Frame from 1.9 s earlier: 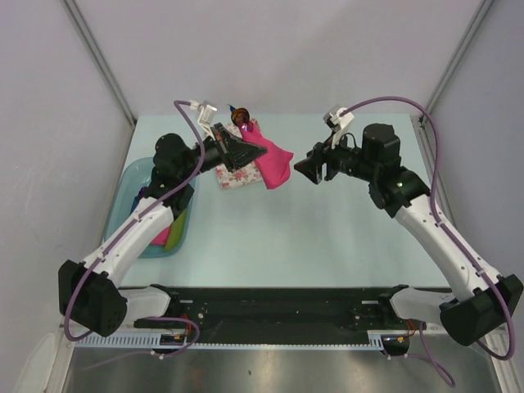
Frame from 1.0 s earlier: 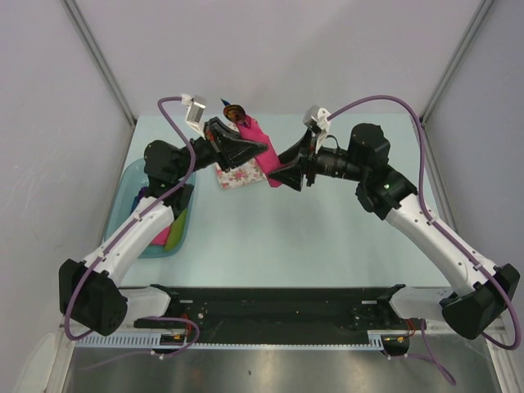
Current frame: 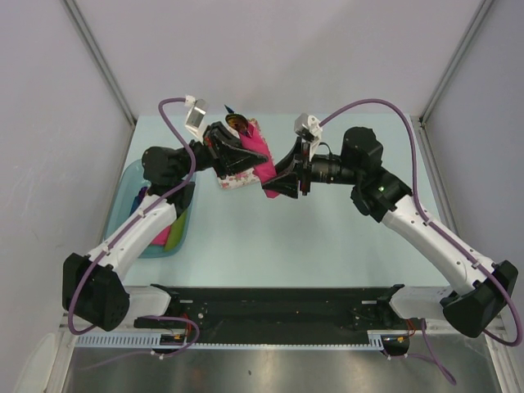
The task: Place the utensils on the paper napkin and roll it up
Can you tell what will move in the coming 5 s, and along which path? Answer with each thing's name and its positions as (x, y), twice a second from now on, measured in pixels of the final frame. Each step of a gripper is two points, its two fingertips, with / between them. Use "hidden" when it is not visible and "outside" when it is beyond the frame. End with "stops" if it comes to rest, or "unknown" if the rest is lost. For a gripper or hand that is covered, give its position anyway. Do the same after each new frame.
pink napkin roll with utensils: (258, 156) (257, 158) (253, 148) (248, 142) (245, 142) (239, 142) (237, 145) (209, 158) (178, 179) (164, 205) (165, 217)
robot's left gripper: (268, 155)/(268, 156) (268, 158)/(267, 160) (251, 145)/(255, 156) (253, 150)/(253, 158) (254, 154)/(254, 154) (246, 154)/(246, 154) (245, 158)/(245, 158) (217, 167)/(217, 167) (177, 193)/(177, 193) (164, 217)/(164, 217) (166, 227)/(166, 227)
robot's right gripper: (262, 185)/(264, 176) (261, 183)/(261, 182) (256, 173)/(256, 172) (250, 169)/(250, 168) (248, 169)/(248, 168) (242, 180)/(249, 168) (244, 179)/(246, 176) (243, 193)/(253, 171) (249, 193)/(260, 172) stops

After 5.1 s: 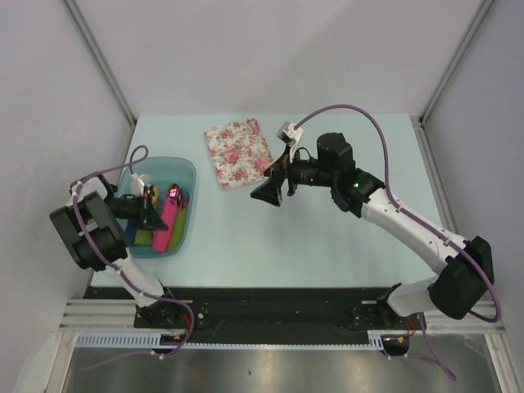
robot's left gripper: (168, 228)/(168, 228) (173, 227)/(173, 227) (173, 229)/(174, 229) (172, 225)/(173, 225) (174, 230)/(174, 229) (170, 228)/(175, 226) (163, 220)/(166, 219) (168, 229)/(170, 229) (169, 232)/(171, 231) (163, 216)/(172, 214) (190, 172)/(212, 180)
robot's right gripper: (252, 193)/(264, 174) (253, 195)/(265, 176) (253, 197)/(266, 177) (253, 197)/(266, 178) (254, 198)/(266, 178) (255, 199)/(267, 178) (255, 199)/(267, 179) (256, 199)/(268, 179) (257, 198)/(270, 179) (261, 192)/(274, 173) (299, 150)/(319, 140)

